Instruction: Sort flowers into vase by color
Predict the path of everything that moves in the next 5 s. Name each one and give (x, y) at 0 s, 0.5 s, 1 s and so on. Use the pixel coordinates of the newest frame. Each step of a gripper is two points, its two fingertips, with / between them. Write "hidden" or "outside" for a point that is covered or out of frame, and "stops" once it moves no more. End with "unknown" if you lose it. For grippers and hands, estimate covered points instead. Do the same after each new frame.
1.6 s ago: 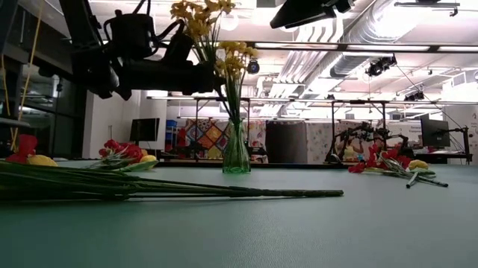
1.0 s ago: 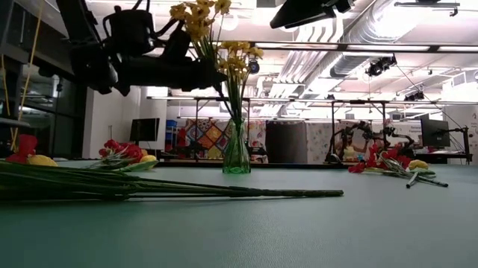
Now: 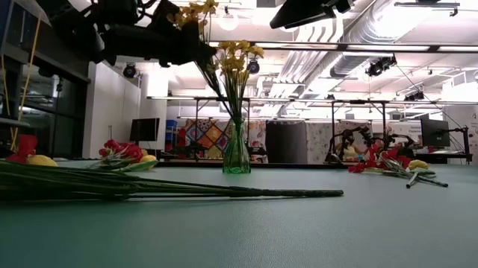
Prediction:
yellow flower bunch: (208, 49) (212, 50) (216, 51) (213, 43) (210, 36) (212, 40) (214, 45) (216, 49) (219, 57) (228, 76) (230, 77)
yellow flower bunch: (237, 83) (241, 83) (246, 83) (244, 78) (243, 73) (244, 77) (244, 80) stops
robot's left gripper: (211, 48)/(214, 46) (223, 38)/(223, 38) (225, 53)/(225, 53) (220, 41)/(220, 40) (218, 32)/(218, 32) (219, 35)/(219, 35) (222, 41)/(222, 41) (225, 50)/(225, 50) (229, 57)/(229, 57) (237, 78)/(237, 78) (233, 77)/(236, 76)

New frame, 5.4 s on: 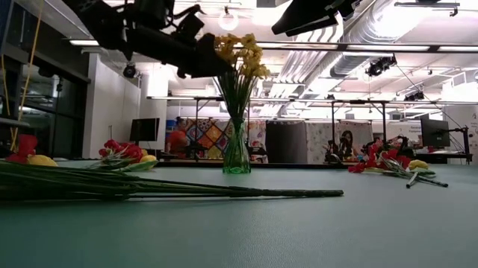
yellow flower bunch: (119, 160) (119, 160) (119, 160) (119, 160) (119, 160) (119, 160) (124, 161) (130, 162) stops
red flower bunch: (116, 156) (116, 156) (116, 156) (116, 156) (116, 156) (116, 157) (125, 158) (136, 160) (140, 160) stops
yellow tulip: (137, 165) (137, 165) (137, 165) (137, 165) (137, 165) (137, 165) (148, 165) (162, 165) (168, 165) stops
robot's left gripper: (223, 68)/(231, 64) (197, 56)/(204, 52) (168, 37)/(174, 28) (125, 106)/(136, 102) (98, 131)/(111, 133) (100, 144)/(100, 144) (120, 161)/(120, 161) (140, 146)/(140, 146) (130, 148)/(133, 148) (117, 151)/(128, 151) (117, 155)/(128, 154)
robot's right gripper: (273, 31)/(285, 34) (273, 31)/(286, 34) (273, 31)/(286, 34) (273, 31)/(286, 34) (271, 33)/(285, 38) (270, 34)/(284, 39) (270, 34)/(284, 40) (272, 37)/(286, 43) (275, 42)/(288, 47) stops

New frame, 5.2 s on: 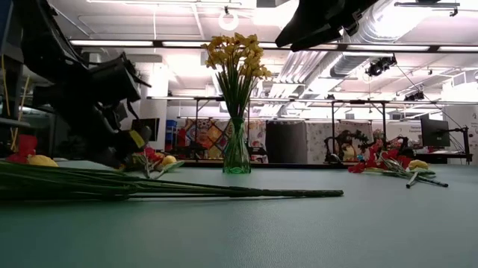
yellow flower bunch: (134, 162) (143, 162) (138, 157) (136, 136) (142, 106) (150, 75) (161, 45) (171, 14) hidden hidden hidden
red flower bunch: (142, 160) (150, 160) (148, 159) (147, 145) (151, 123) (161, 118) (179, 139) (198, 161) (202, 166) stops
yellow tulip: (168, 165) (173, 165) (177, 166) stops
robot's left gripper: (116, 162)/(128, 162) (117, 170)/(126, 171) (112, 158)/(112, 158) (91, 133)/(91, 133) (116, 84)/(116, 84) (117, 72)/(118, 72) (142, 49)/(142, 49) (147, 19)/(147, 19) outside outside outside
robot's right gripper: (277, 44)/(291, 50) (277, 44)/(291, 50) (277, 45)/(291, 50) (277, 45)/(291, 50) (277, 45)/(291, 50) (277, 45)/(291, 50) (265, 37)/(277, 48) (243, 58)/(251, 66) (230, 33)/(239, 47) outside outside

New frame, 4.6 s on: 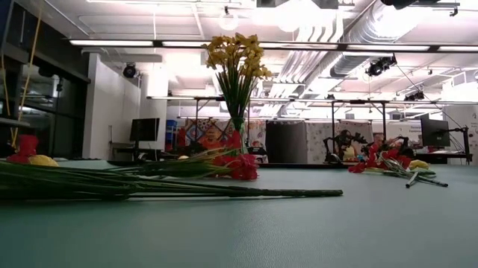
yellow flower bunch: hidden hidden (131, 4) (157, 9) (169, 8) (209, 6) (242, 20) (261, 32) (259, 37) (255, 41) (253, 45)
robot's left gripper: outside outside outside outside outside outside (154, 16)/(154, 9) (141, 22)/(138, 16) stops
robot's right gripper: outside outside outside outside outside outside (219, 2)/(219, 2) (259, 9)/(259, 9) (243, 39)/(243, 39) (241, 50)/(241, 50) (241, 59)/(241, 59)

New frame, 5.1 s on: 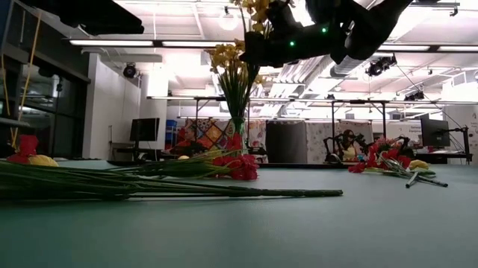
yellow flower bunch: (253, 46) (253, 44) (253, 43) (253, 40) (253, 40) (254, 41) (267, 38) (280, 40) (279, 41) (273, 46) (269, 47)
robot's right gripper: (241, 60)/(241, 60) (238, 58)/(238, 58) (237, 55)/(237, 55) (238, 47)/(238, 47) (239, 44)/(239, 44) (235, 53)/(235, 53) (251, 54)/(251, 54) (260, 47)/(260, 47) (260, 49)/(260, 49) (251, 54)/(251, 54) (248, 58)/(248, 58)

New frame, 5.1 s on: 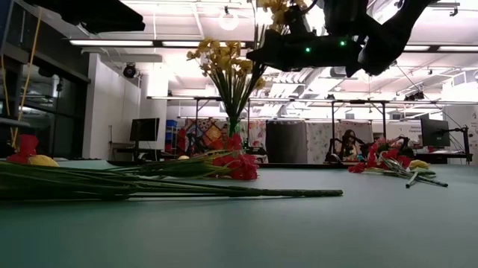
yellow flower bunch: (268, 48) (267, 48) (267, 48) (267, 48) (266, 48) (262, 47) (250, 52) (241, 63) (240, 68) (242, 70) (244, 73)
robot's left gripper: (142, 19)/(140, 12) (157, 33)/(158, 29) (201, 97)/(205, 97) (211, 120)/(211, 120) (230, 130)/(230, 130) (235, 128)/(235, 128) stops
robot's right gripper: (247, 58)/(247, 58) (245, 61)/(245, 61) (245, 60)/(245, 60) (245, 61)/(245, 61) (244, 61)/(244, 61) (247, 63)/(247, 63) (228, 69)/(228, 69) (229, 83)/(229, 83) (229, 93)/(229, 93) (225, 93)/(229, 94) (225, 73)/(238, 76)

